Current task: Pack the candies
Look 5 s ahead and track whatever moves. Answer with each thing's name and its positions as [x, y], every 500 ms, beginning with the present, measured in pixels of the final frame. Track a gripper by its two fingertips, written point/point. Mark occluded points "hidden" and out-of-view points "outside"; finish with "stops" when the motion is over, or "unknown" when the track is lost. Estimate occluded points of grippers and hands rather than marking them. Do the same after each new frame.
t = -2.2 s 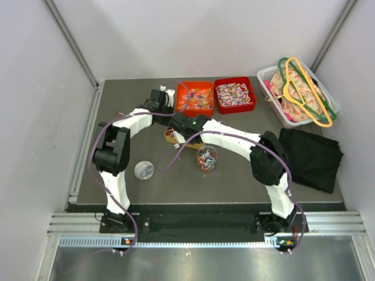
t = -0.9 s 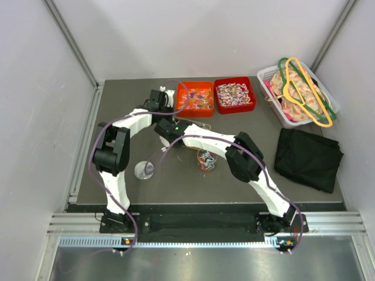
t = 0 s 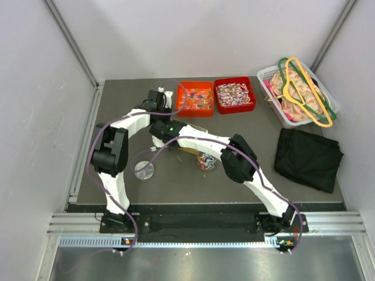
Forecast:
robot's right gripper: [190, 137]/[190, 137] [191, 140]/[191, 139] [191, 140]/[191, 140] [201, 135]/[201, 134] [193, 136]/[193, 136] [189, 140]/[188, 139] [188, 142]/[188, 142] [188, 145]/[189, 144] [191, 144]/[192, 143] [193, 140]/[193, 139] [192, 139]/[192, 138]

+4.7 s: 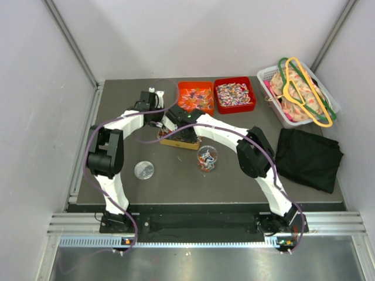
robot's left gripper: [163, 125]/[163, 125] [163, 126]/[163, 126] [163, 126]/[163, 126] [163, 125]/[165, 125] [162, 125]/[169, 126] [161, 125]/[172, 126] [162, 120]/[175, 121] [162, 114]/[176, 115] [146, 108]/[161, 108] [143, 111]/[159, 112] [142, 112]/[157, 114]
robot's right gripper: [192, 139]/[192, 138] [192, 137]/[192, 136] [192, 137]/[192, 136] [194, 135]/[194, 134] [201, 135]/[201, 134] [202, 133]/[203, 133] [202, 132]/[202, 131] [202, 132]/[202, 131] [205, 127]/[205, 127] [230, 148]/[230, 147] [240, 149]/[240, 148]

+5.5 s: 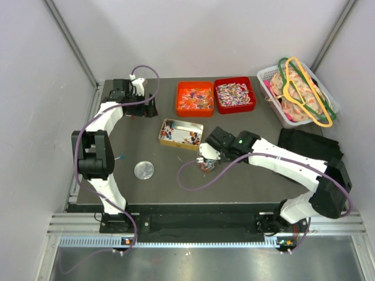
gold rectangular candy tin: [181, 135] [181, 135] [181, 135] [181, 135] [181, 135] [182, 134] [181, 134] [180, 133] [178, 135] [174, 140] [173, 144]
metal scoop: hidden hidden hidden [202, 126] [193, 123] [190, 124] hidden hidden hidden hidden [176, 142]
robot's left gripper: [142, 113]/[157, 114] [139, 114]/[154, 115] [140, 115]/[155, 116] [141, 116]/[155, 117] [147, 117]/[162, 119] [153, 124]/[167, 126] [157, 125]/[169, 127] [161, 127]/[173, 129] stops
robot's right gripper: [239, 150]/[239, 149] [239, 147]/[239, 146] [240, 143]/[240, 142] [228, 125]/[227, 124] [201, 116]/[201, 115] [200, 119]/[200, 119] [193, 124]/[193, 123] [189, 128]/[189, 128] [183, 135]/[183, 134] [180, 140]/[180, 139] [179, 143]/[179, 143]

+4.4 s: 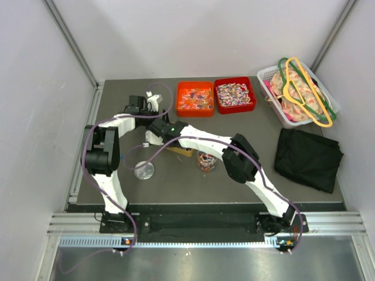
metal scoop: hidden [176, 142] [177, 141] [180, 140] hidden hidden hidden [172, 146] [173, 145] [177, 144] [188, 141]
robot's left gripper: [162, 128]/[174, 130] [162, 128]/[174, 129] [162, 128]/[174, 129] [162, 128]/[174, 129] [162, 128]/[174, 130] [162, 129]/[174, 130] [162, 130]/[174, 131] [162, 130]/[174, 130] [161, 129]/[173, 130] [157, 124]/[169, 124] [155, 114]/[168, 114]
robot's right gripper: [181, 139]/[181, 138] [179, 144]/[179, 143] [184, 139]/[184, 138] [197, 134]/[197, 133] [195, 135]/[195, 134] [183, 137]/[182, 136] [178, 144]/[177, 143] [179, 144]/[179, 144] [180, 142]/[180, 141] [187, 140]/[188, 139] [194, 138]/[194, 138]

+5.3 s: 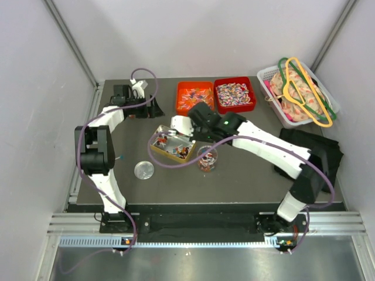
metal scoop: [197, 137] hidden hidden hidden [211, 140] [188, 134] [173, 140] [174, 140] hidden hidden [258, 128]
robot's left gripper: [152, 115]/[164, 114] [149, 118]/[162, 118] [148, 118]/[161, 118] [147, 117]/[160, 118] [145, 117]/[158, 117] [135, 112]/[148, 111] [118, 115]/[130, 112] [119, 116]/[131, 113] [133, 116]/[144, 116] [149, 118]/[163, 123] [147, 126]/[158, 132]
robot's right gripper: [205, 132]/[205, 131] [233, 141]/[233, 141] [240, 145]/[240, 144] [242, 146]/[242, 145] [235, 134]/[235, 133] [190, 122]/[190, 121] [180, 134]/[180, 133] [181, 134]/[181, 134] [208, 119]/[208, 118] [246, 126]/[247, 125] [260, 136]/[260, 135]

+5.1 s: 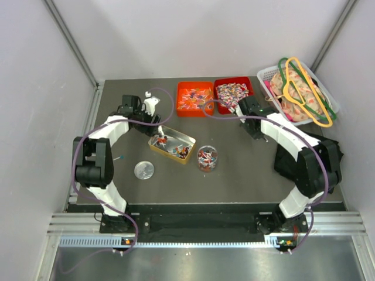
gold rectangular candy tin: [172, 145] [172, 145] [171, 145] [174, 129] [171, 126] [165, 124] [158, 121] [151, 118] stops
metal scoop: [258, 128] [262, 130] [265, 131] [263, 118] [263, 117] [263, 119] [264, 122] [266, 125] stops
robot's left gripper: [147, 127]/[157, 133] [153, 131]/[160, 135] [160, 130]/[160, 130] [161, 118]/[161, 118] [159, 115]/[159, 115] [150, 113]/[150, 113] [137, 111]/[137, 111] [135, 109]/[138, 109] [132, 109]/[147, 113] [132, 93]/[148, 97] [120, 108]/[136, 111]
robot's right gripper: [261, 136]/[262, 135] [267, 140]/[268, 140] [269, 140]/[270, 139] [268, 127]/[269, 126] [268, 123]/[269, 123] [268, 125]/[268, 124] [267, 126]/[269, 125] [264, 129]/[270, 126] [263, 126]/[276, 118] [234, 133]/[247, 115] [214, 158]/[219, 138]

